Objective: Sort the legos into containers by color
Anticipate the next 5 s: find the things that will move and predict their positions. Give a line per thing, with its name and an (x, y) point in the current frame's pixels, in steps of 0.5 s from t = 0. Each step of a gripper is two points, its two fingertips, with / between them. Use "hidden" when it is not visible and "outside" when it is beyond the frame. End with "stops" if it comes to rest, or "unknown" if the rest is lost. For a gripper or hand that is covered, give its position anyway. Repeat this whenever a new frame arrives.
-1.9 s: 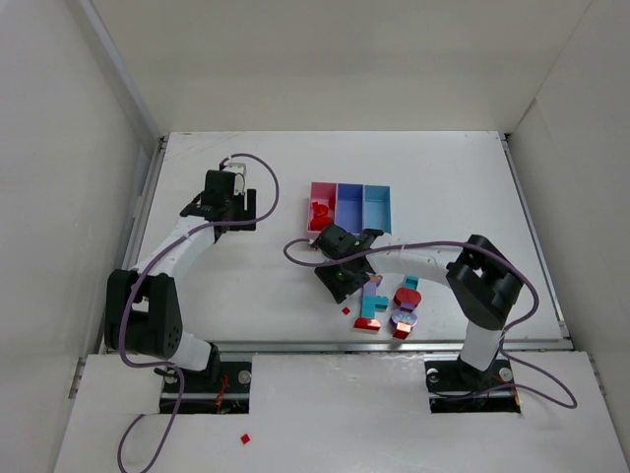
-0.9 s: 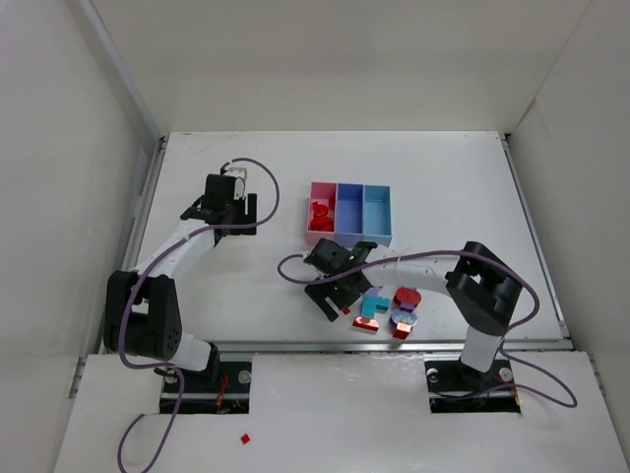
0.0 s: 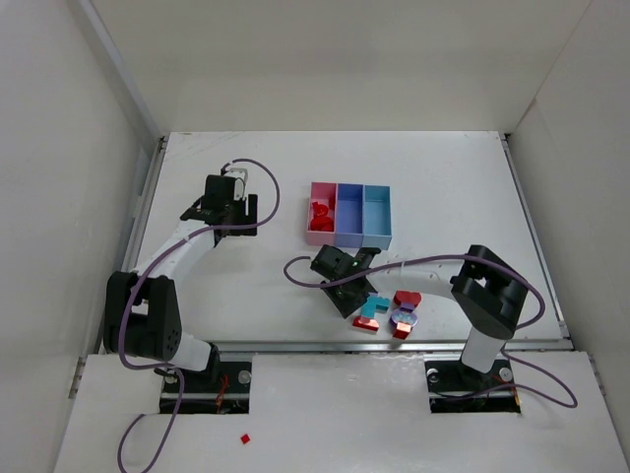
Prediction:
robot's left gripper: (228, 226)/(253, 227) (228, 226)/(252, 227) (228, 225)/(252, 227) (228, 226)/(252, 227) (228, 226)/(253, 228) (228, 226)/(253, 227) (228, 226)/(253, 227) (228, 225)/(253, 227) (214, 221)/(240, 221) (191, 194)/(218, 190) (180, 185)/(211, 179)
robot's right gripper: (343, 316)/(348, 312) (340, 315)/(348, 309) (342, 312)/(345, 310) (337, 284)/(339, 283) (321, 237)/(323, 237) (326, 205)/(329, 205) (311, 209)/(334, 204) (308, 214)/(332, 208) (293, 261)/(327, 251) (268, 341)/(303, 328) (252, 387)/(286, 371)

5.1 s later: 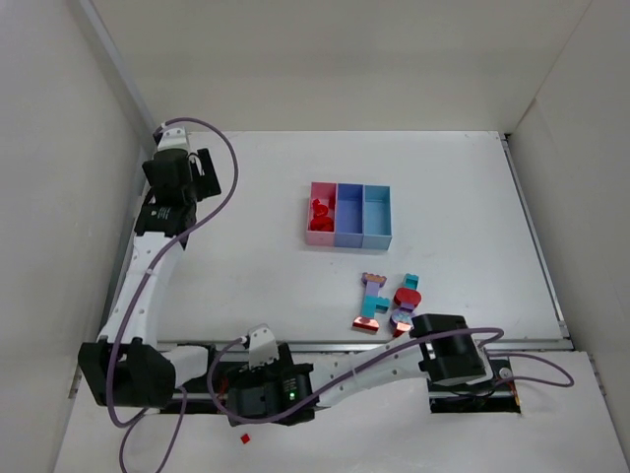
robot's right gripper: (241, 391)/(275, 374) (230, 425)/(261, 406) (236, 436)/(255, 421) (235, 441)/(251, 427) (244, 437)/(249, 432) (251, 433)/(254, 431) (267, 403)/(267, 403) (253, 425)/(264, 417) (249, 437)/(263, 425) (247, 436)/(257, 428) (251, 433)/(257, 428)

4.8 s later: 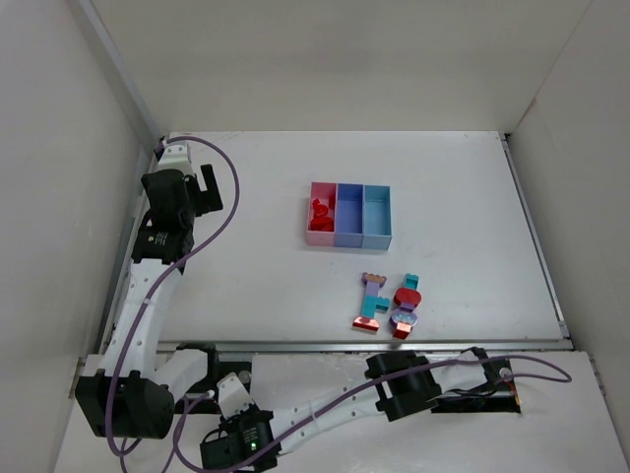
robot's right gripper: (250, 434)/(257, 428) (253, 434)/(257, 431) (254, 435)/(257, 432) (257, 433)/(261, 430) (265, 425)/(267, 423) (262, 429)/(274, 420) (254, 440)/(268, 425) (259, 439)/(269, 427) (261, 438)/(269, 428) (262, 436)/(269, 428) (264, 432)/(267, 429)

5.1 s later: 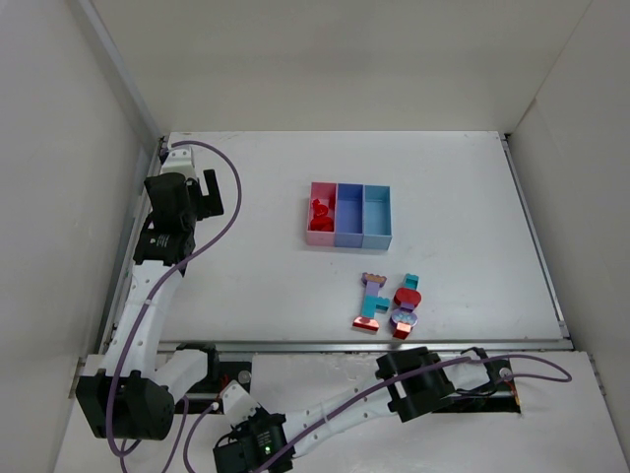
robot's right gripper: (263, 432)/(266, 429) (261, 430)/(264, 426) (261, 423)/(261, 423) (258, 425)/(264, 419) (250, 428)/(262, 416) (254, 427)/(263, 418) (256, 425)/(260, 421) stops

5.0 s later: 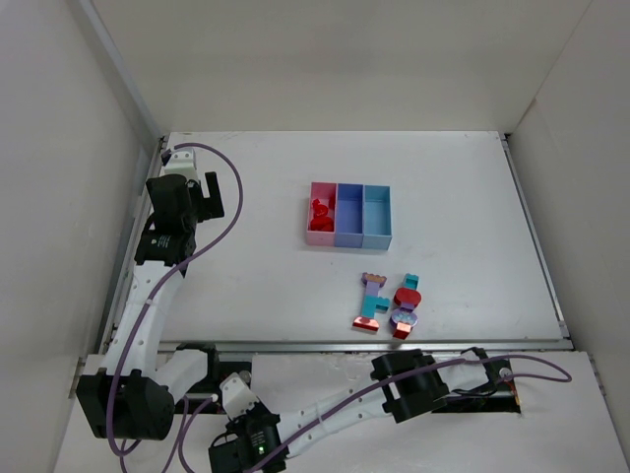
robot's left gripper: (177, 199)/(213, 196) (177, 201)/(214, 198) (178, 202)/(214, 198) (177, 202)/(214, 198) (177, 202)/(214, 198) (177, 202)/(214, 198) (177, 201)/(214, 198) (178, 201)/(215, 200) (191, 200)/(227, 208) stops
robot's right gripper: (259, 422)/(263, 418) (262, 417)/(262, 417) (262, 417)/(262, 417) (260, 421)/(262, 419) (260, 422)/(261, 421) (265, 412)/(267, 411) (271, 393)/(272, 392) (275, 385)/(276, 384) (276, 380)/(278, 379) (264, 388)/(284, 377) (262, 391)/(281, 385)

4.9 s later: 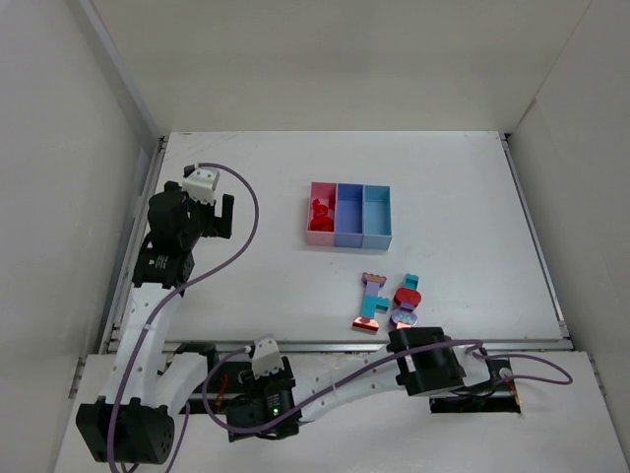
robot's left gripper: (194, 202)/(230, 211) (194, 206)/(230, 215) (195, 207)/(230, 216) (194, 206)/(229, 216) (194, 206)/(229, 216) (194, 206)/(229, 216) (194, 206)/(229, 216) (193, 206)/(228, 215) (194, 210)/(229, 218) (197, 214)/(232, 224) (198, 215)/(232, 225)
robot's right gripper: (261, 391)/(282, 383) (266, 396)/(278, 392) (267, 397)/(277, 394) (272, 395)/(277, 393) (266, 397)/(277, 393) (262, 399)/(276, 393) (262, 399)/(277, 391) (266, 396)/(279, 384) (268, 390)/(281, 374) (267, 402)/(281, 381) (271, 403)/(281, 387)

